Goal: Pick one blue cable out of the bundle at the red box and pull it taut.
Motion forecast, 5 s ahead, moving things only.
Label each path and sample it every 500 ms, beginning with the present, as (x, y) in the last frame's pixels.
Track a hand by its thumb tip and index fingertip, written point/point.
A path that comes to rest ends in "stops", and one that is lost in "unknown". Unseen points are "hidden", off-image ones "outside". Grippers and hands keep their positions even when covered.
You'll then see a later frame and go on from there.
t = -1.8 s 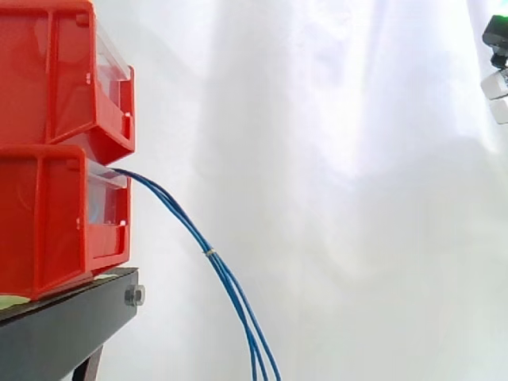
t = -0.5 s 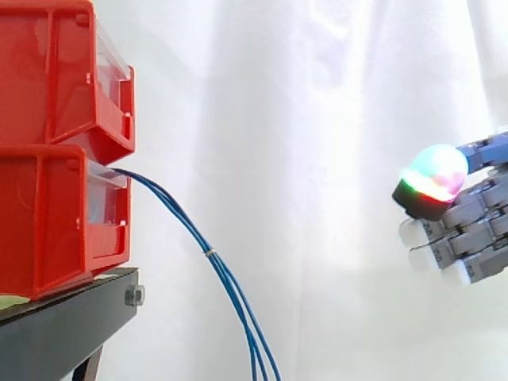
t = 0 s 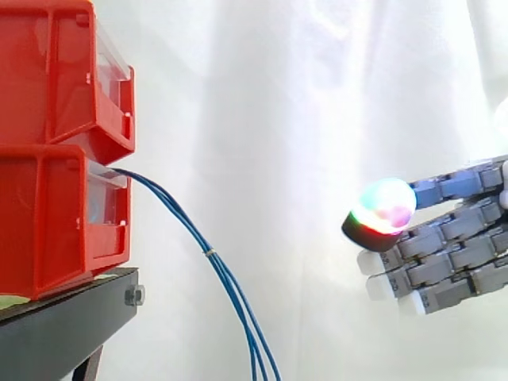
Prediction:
single blue cable: (218, 260) (218, 260) (218, 260) (218, 260) (218, 260) (221, 260) (221, 259) (217, 260) (217, 260) (222, 258) (233, 253)
bundle of blue cables: (215, 259) (215, 259) (215, 259) (215, 259) (215, 259) (218, 258) (219, 259) (215, 260) (215, 260) (220, 257) (232, 252)
five-fingered robot hand: (506, 125)/(379, 212) (437, 252)/(308, 325) (402, 254)/(275, 322) (345, 270)/(223, 337) (280, 269)/(176, 332) (264, 229)/(179, 282) (263, 234)/(184, 286) (260, 254)/(189, 302) (257, 251)/(189, 297) (253, 243)/(193, 276) (254, 233)/(199, 261)

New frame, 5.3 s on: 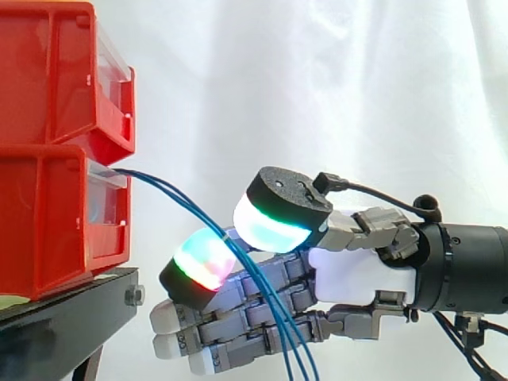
single blue cable: (238, 251) (246, 245) (249, 239) (260, 226) (274, 209) (277, 215) (279, 221) stops
bundle of blue cables: (237, 251) (247, 247) (254, 247) (269, 237) (285, 221) (263, 231) (249, 239) stops
five-fingered robot hand: (260, 224)/(203, 260) (259, 227)/(215, 257) (272, 241)/(231, 266) (298, 242)/(256, 266) (326, 231)/(280, 256) (317, 231)/(275, 255) (309, 228)/(271, 255) (302, 225)/(268, 253) (300, 225)/(267, 254) (295, 217)/(265, 255) (296, 218)/(267, 254)

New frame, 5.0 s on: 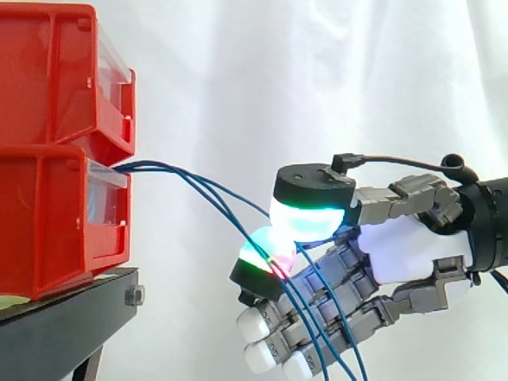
single blue cable: (279, 223) (296, 206) (313, 189) (313, 188) (313, 187) (307, 202) (300, 221) (293, 235) (288, 232) (282, 229) (278, 230)
bundle of blue cables: (249, 239) (262, 238) (275, 237) (275, 237) (275, 236) (266, 240) (254, 246) (239, 251) (209, 254) (179, 257) (169, 258)
five-fingered robot hand: (296, 218)/(267, 254) (317, 204)/(288, 237) (338, 189)/(309, 221) (337, 188)/(308, 220) (337, 187)/(307, 218) (348, 214)/(319, 245) (363, 248)/(335, 279) (375, 275)/(347, 306) outside outside outside

